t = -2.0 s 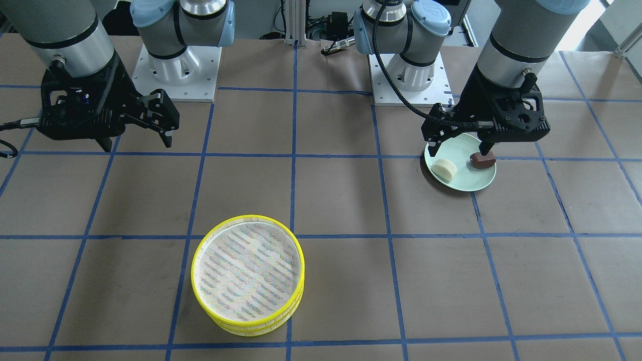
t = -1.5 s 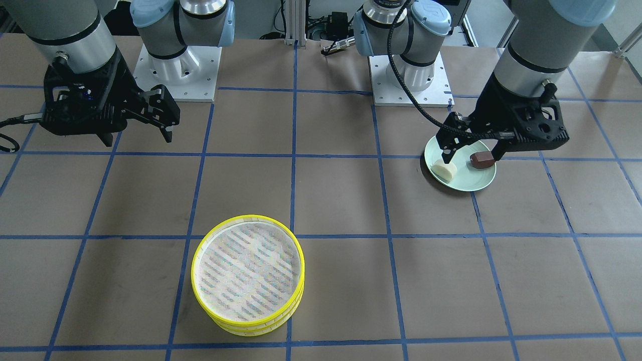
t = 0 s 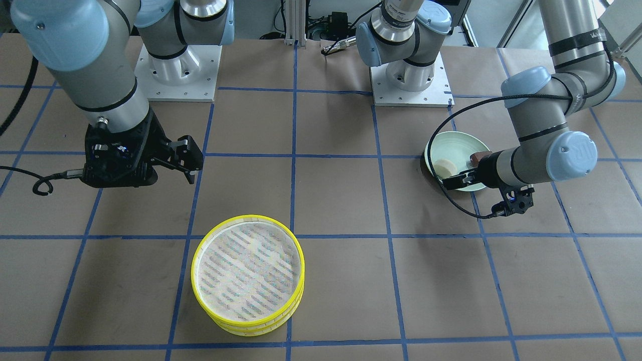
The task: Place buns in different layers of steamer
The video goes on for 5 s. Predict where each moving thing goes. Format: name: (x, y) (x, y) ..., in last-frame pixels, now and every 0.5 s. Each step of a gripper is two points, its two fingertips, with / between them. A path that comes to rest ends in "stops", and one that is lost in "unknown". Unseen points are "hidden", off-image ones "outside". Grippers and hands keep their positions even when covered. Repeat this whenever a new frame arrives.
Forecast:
yellow-rimmed steamer layer: (248, 272) (248, 272) (248, 272) (248, 272) (248, 272) (248, 271) (248, 269) (245, 266) (194, 240) (143, 215) (108, 199)
white bun: (444, 169) (444, 169) (444, 169) (444, 169) (444, 169) (445, 169) (446, 169) (448, 170) (449, 181) (451, 193) (427, 208)
robot's left gripper: (474, 172)/(445, 183) (470, 167)/(442, 178) (464, 167)/(440, 178) (462, 166)/(439, 176) (461, 163)/(441, 172) (465, 163)/(448, 171) (460, 165)/(444, 174) (457, 164)/(443, 172) (455, 169)/(452, 171) (470, 182)/(467, 184) (434, 212)/(432, 213)
robot's right gripper: (190, 178)/(140, 180) (207, 209)/(161, 210) (218, 231)/(174, 232) (226, 253)/(183, 254) (225, 264)/(184, 264) (213, 268)/(187, 268) (204, 267)/(193, 267) (199, 264)/(195, 264) (183, 253)/(179, 253) (107, 223)/(102, 223) (41, 195)/(36, 195)

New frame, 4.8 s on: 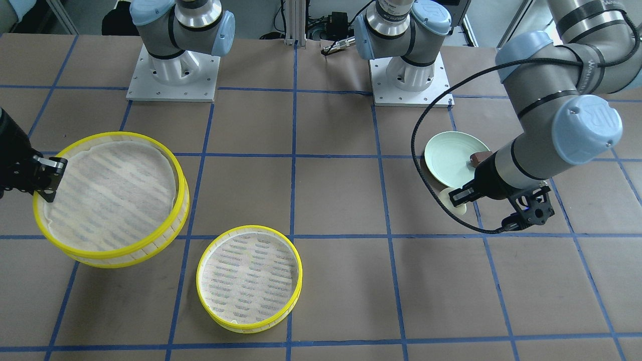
yellow-rimmed steamer layer: (111, 199) (102, 201) (93, 203) (89, 204) (89, 205) (94, 207) (102, 209) (140, 223) (187, 243) (230, 261) (237, 263)
white bun: (452, 200) (383, 223) (314, 247) (280, 259) (279, 261) (279, 262) (279, 262) (279, 262) hidden hidden hidden
robot's left gripper: (456, 201)/(453, 202) (389, 234)/(386, 235) (310, 261)/(307, 261) (274, 256)/(271, 256) (271, 252)/(261, 255) (280, 244)/(251, 251) (318, 243)/(284, 253) (414, 223)/(379, 232) (470, 194)/(437, 201) (494, 162)/(463, 171) (502, 158)/(471, 166)
robot's right gripper: (54, 197)/(50, 197) (32, 198)/(27, 199) (31, 204)/(26, 204) (35, 209)/(30, 210) (34, 209)/(30, 210) (32, 210)/(27, 211) (41, 214)/(36, 215) (91, 229)/(86, 229) (154, 252)/(150, 253) (191, 264)/(187, 264) (200, 267)/(196, 267)

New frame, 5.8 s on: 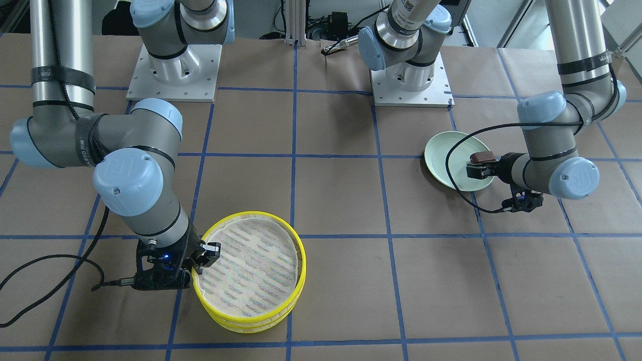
brown bun: (483, 159) (483, 159) (483, 159) (483, 159) (483, 159) (483, 159) (483, 159) (483, 160) (454, 175) (405, 200) (355, 223)
robot's left gripper: (502, 160)/(472, 167) (500, 160)/(470, 167) (506, 158)/(475, 165) (499, 157)/(469, 163) (500, 152)/(470, 159) (498, 153)/(469, 159) (489, 158)/(469, 163) (486, 160)/(480, 161) (484, 173)/(480, 175) (450, 201)/(445, 204) (355, 223)/(350, 225)
robot's right gripper: (196, 268)/(193, 268) (196, 267)/(193, 267) (199, 267)/(191, 267) (204, 254)/(164, 255) (177, 228)/(129, 231) (159, 199)/(108, 202) (153, 181)/(99, 184) (162, 171)/(111, 175) (166, 166)/(115, 173) (157, 166)/(107, 175) (154, 166)/(104, 175)

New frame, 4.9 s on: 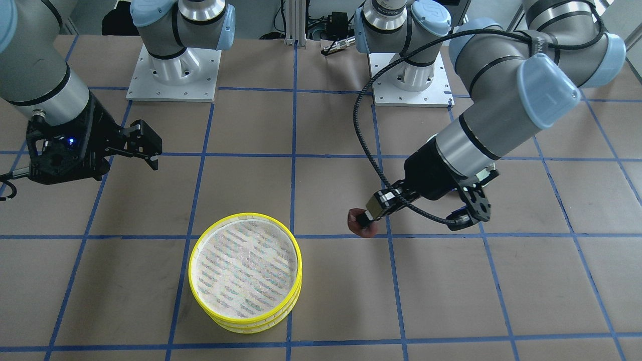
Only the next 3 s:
brown bun: (361, 222) (309, 232) (258, 243) (262, 241) (265, 239) stops
robot's left gripper: (366, 221)/(361, 223) (284, 243)/(279, 245) (260, 240)/(248, 243) (268, 231)/(233, 238) (312, 236)/(272, 242) (431, 211)/(387, 216) (494, 173)/(447, 177)

